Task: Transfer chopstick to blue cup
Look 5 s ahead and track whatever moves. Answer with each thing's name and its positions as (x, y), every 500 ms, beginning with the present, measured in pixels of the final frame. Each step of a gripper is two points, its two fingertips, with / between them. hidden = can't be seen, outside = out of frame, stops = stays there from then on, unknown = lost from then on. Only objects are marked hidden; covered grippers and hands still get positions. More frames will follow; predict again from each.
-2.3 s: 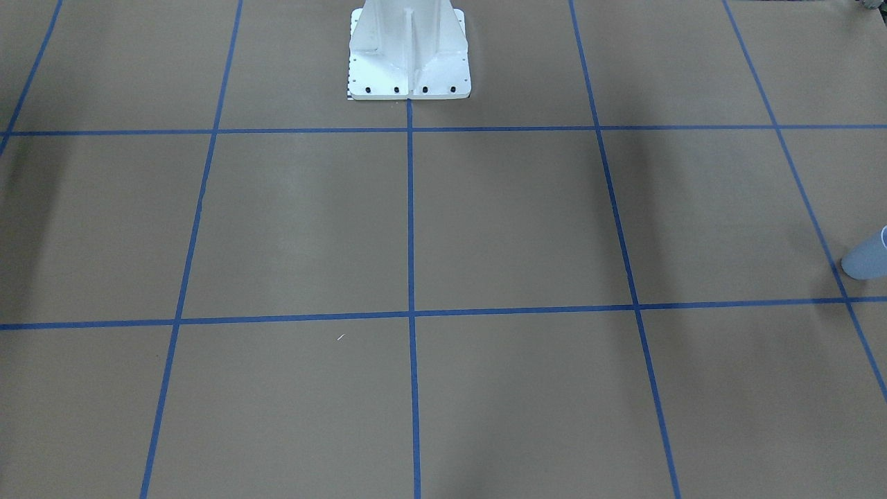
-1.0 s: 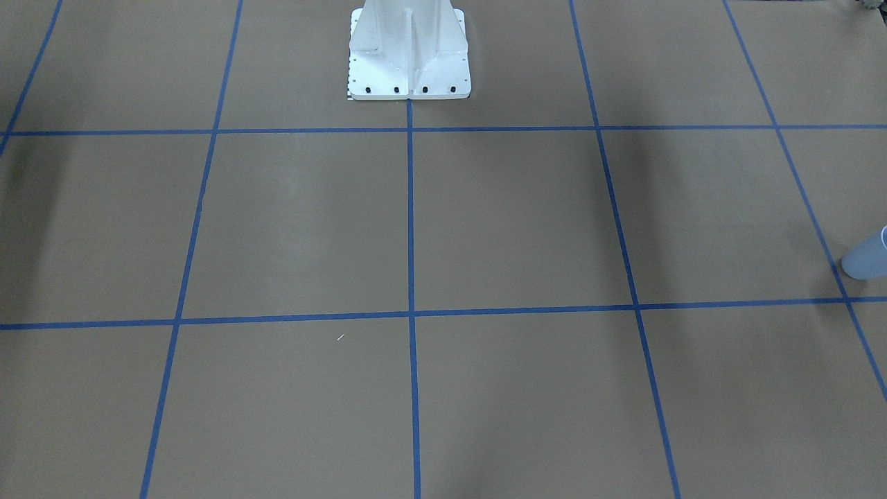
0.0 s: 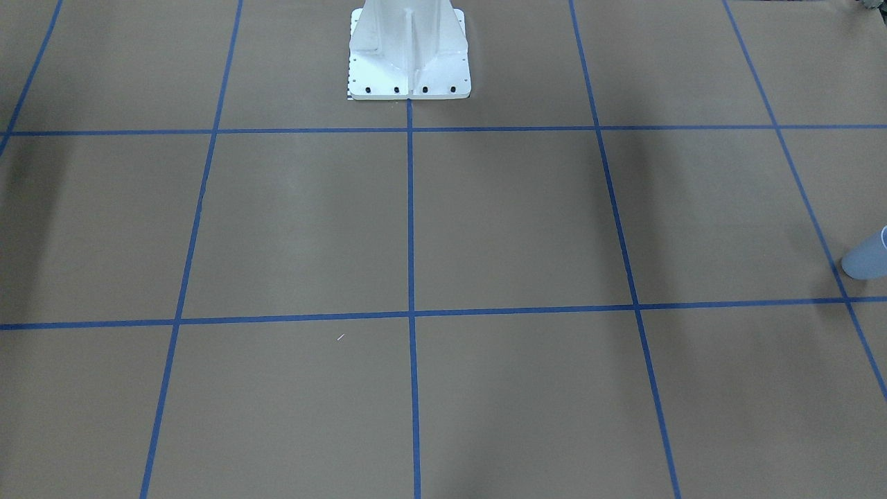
blue cup: (869, 255) (869, 255) (869, 255) (869, 255) (869, 255) (869, 255) (869, 255) (869, 255) (869, 255) (871, 265) (873, 274)
robot's left gripper: outside outside outside outside outside outside/(877, 241) outside/(865, 245) outside/(850, 246) (883, 251)/(853, 249) (871, 249)/(868, 249) (877, 262)/(874, 262)

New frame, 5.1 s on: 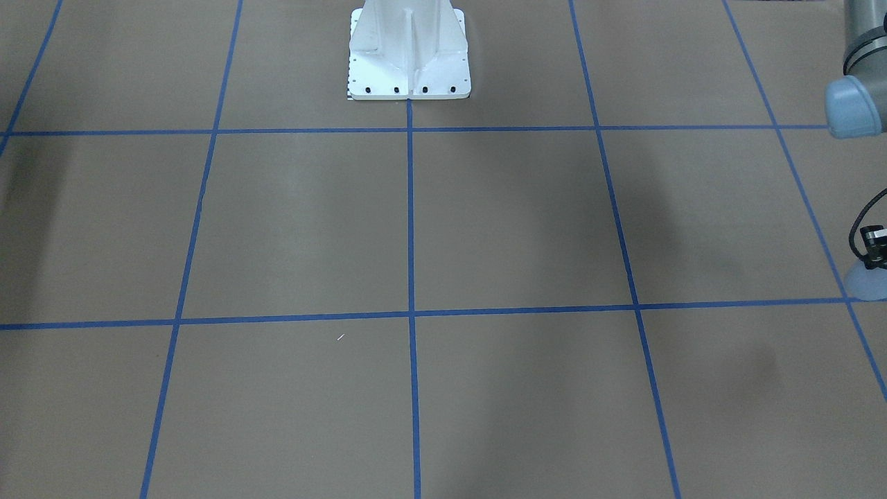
blue cup: (873, 276) (690, 263) (507, 249) (454, 250) (433, 255) (413, 259) stops
robot's left gripper: (870, 265)/(867, 265) (666, 261)/(663, 262) (477, 237)/(474, 238) (411, 261)/(409, 261) (401, 254)/(397, 255) (410, 243)/(376, 250) (438, 232)/(381, 243) (491, 239)/(434, 249) (497, 240)/(441, 250) (502, 241)/(446, 251) (509, 241)/(453, 251)

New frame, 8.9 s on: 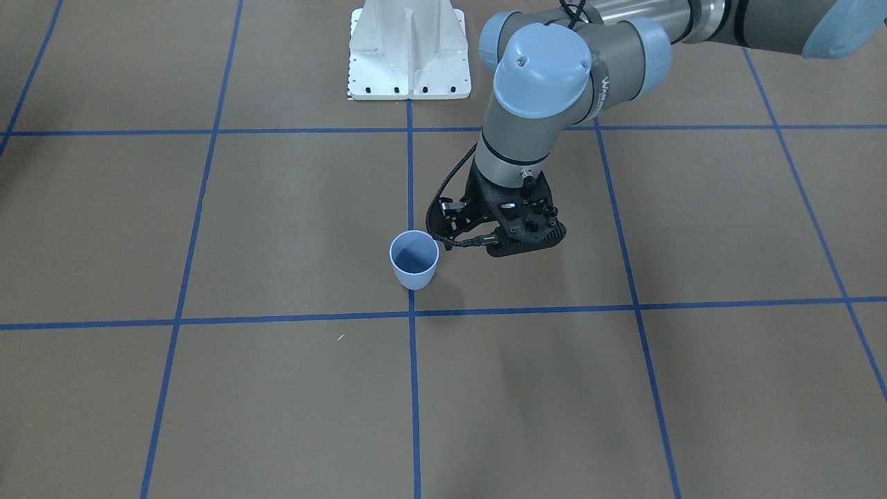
pink chopstick: hidden hidden hidden hidden hidden (135, 285) (297, 242) (339, 247) (373, 250) (387, 245) (395, 249)
robot's left gripper: (504, 234)/(448, 243) (504, 234)/(448, 243) (511, 237)/(456, 246) (526, 240)/(472, 248) (630, 256)/(572, 261) (736, 263)/(675, 263) (746, 263)/(685, 264) stops
robot's right gripper: outside outside outside outside outside (94, 275)/(86, 276) (291, 226)/(284, 227) (351, 232)/(344, 233) (358, 245)/(351, 246) (376, 236)/(370, 237) (394, 232)/(373, 236)

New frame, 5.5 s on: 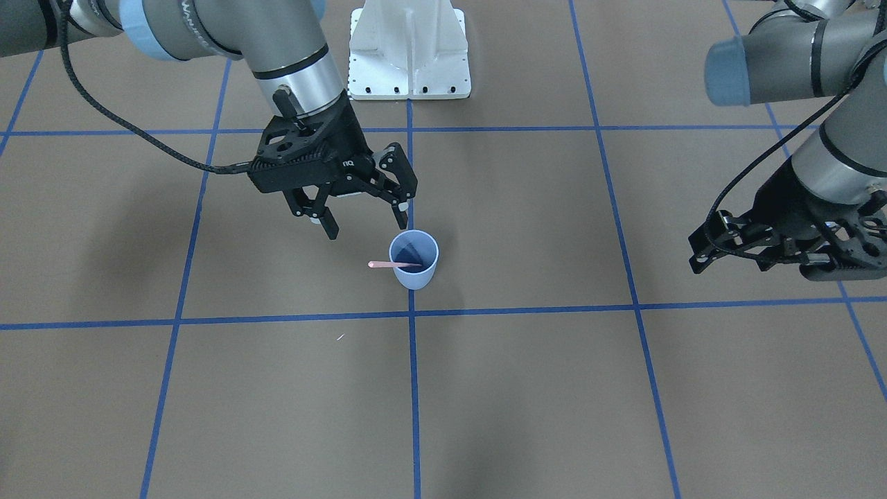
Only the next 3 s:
robot's left gripper: (759, 267)/(697, 267) (858, 268)/(792, 265) outside outside outside outside outside
robot's right gripper: (399, 224)/(335, 233) (231, 238)/(158, 242) outside outside outside outside outside

